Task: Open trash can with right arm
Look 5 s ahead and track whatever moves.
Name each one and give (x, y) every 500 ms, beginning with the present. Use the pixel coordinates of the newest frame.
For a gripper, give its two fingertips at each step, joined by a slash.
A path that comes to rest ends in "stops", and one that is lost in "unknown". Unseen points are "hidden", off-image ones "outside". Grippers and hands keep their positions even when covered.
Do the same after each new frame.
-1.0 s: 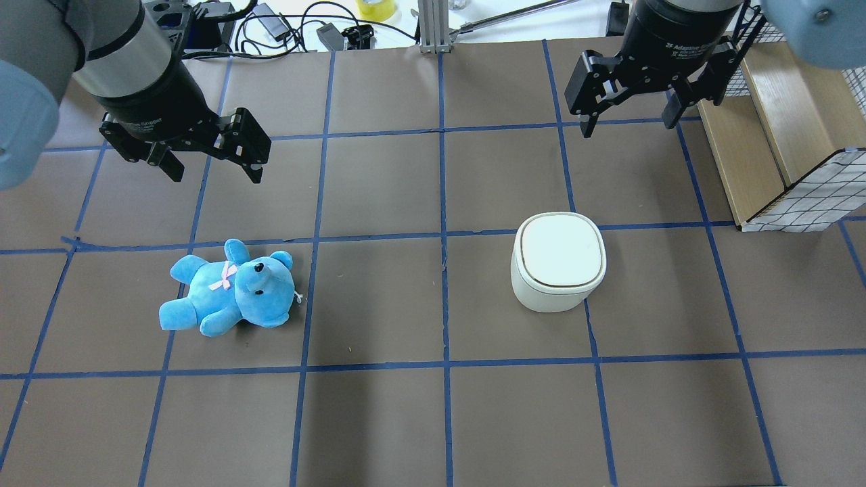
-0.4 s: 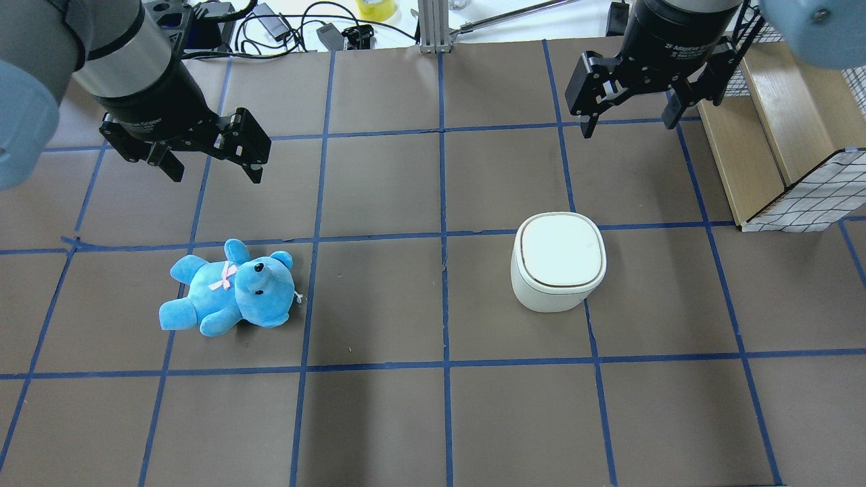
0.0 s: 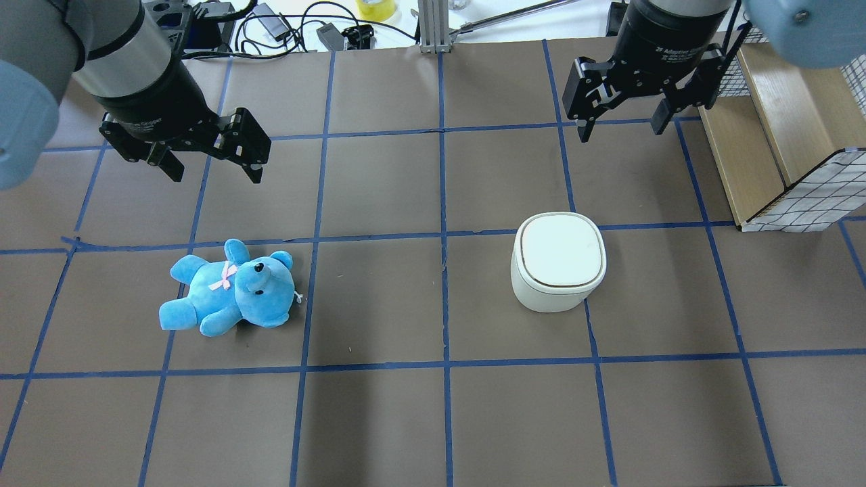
robot's right gripper: (583, 137)/(655, 130) (585, 193)/(601, 191) (583, 232)/(583, 232) (579, 255)/(579, 255) (579, 257)/(579, 257) (577, 196)/(607, 193) (581, 132)/(656, 123) (585, 120)/(663, 111) stops

